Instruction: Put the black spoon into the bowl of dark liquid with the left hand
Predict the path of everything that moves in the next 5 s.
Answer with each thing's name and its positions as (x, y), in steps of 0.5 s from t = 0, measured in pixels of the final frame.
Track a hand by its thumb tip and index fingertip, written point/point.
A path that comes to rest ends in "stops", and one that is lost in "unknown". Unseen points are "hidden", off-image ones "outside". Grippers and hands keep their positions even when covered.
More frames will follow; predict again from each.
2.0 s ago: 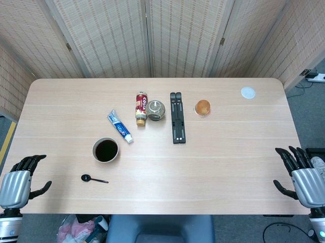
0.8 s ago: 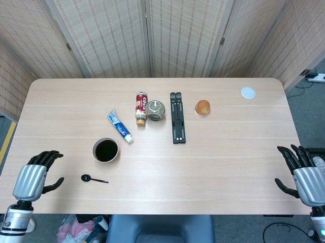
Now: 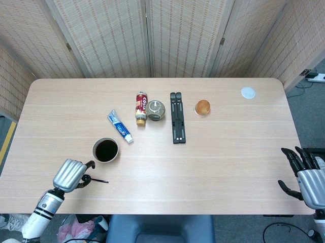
black spoon: (94, 179) (94, 179) (94, 179) (94, 179) (94, 179) (94, 179) (94, 178) (94, 177) (93, 177) (96, 174) (104, 161)
left robot hand: (90, 179)/(94, 168) (95, 181)/(98, 173) (100, 183)/(103, 176) (102, 184)/(105, 177) (103, 183)/(106, 178) (104, 183)/(106, 179) (104, 183)/(106, 179) (103, 182)/(105, 179) (103, 181)/(105, 177) (105, 178)/(106, 175) (113, 163)/(113, 159)
right robot hand: (279, 181)/(282, 148) (280, 181)/(283, 149) (281, 181)/(283, 149) (282, 182)/(285, 149) (283, 182)/(286, 150) (284, 183)/(288, 150) stops

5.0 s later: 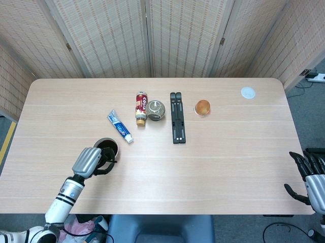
black spoon: (104, 161) (109, 151) (107, 149) stops
left robot hand: (113, 163)/(113, 159) (118, 150)/(117, 146) (116, 147)/(116, 143) stops

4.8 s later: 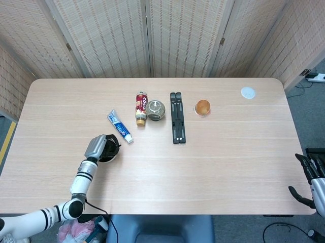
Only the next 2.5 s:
black spoon: (110, 149) (101, 148) (107, 154) (105, 152) (104, 151) (107, 153)
left robot hand: (119, 148)/(118, 144) (109, 147)/(108, 144) (115, 153)/(115, 149) (113, 151)/(112, 147) (110, 150)/(108, 141) (109, 151)/(102, 124)

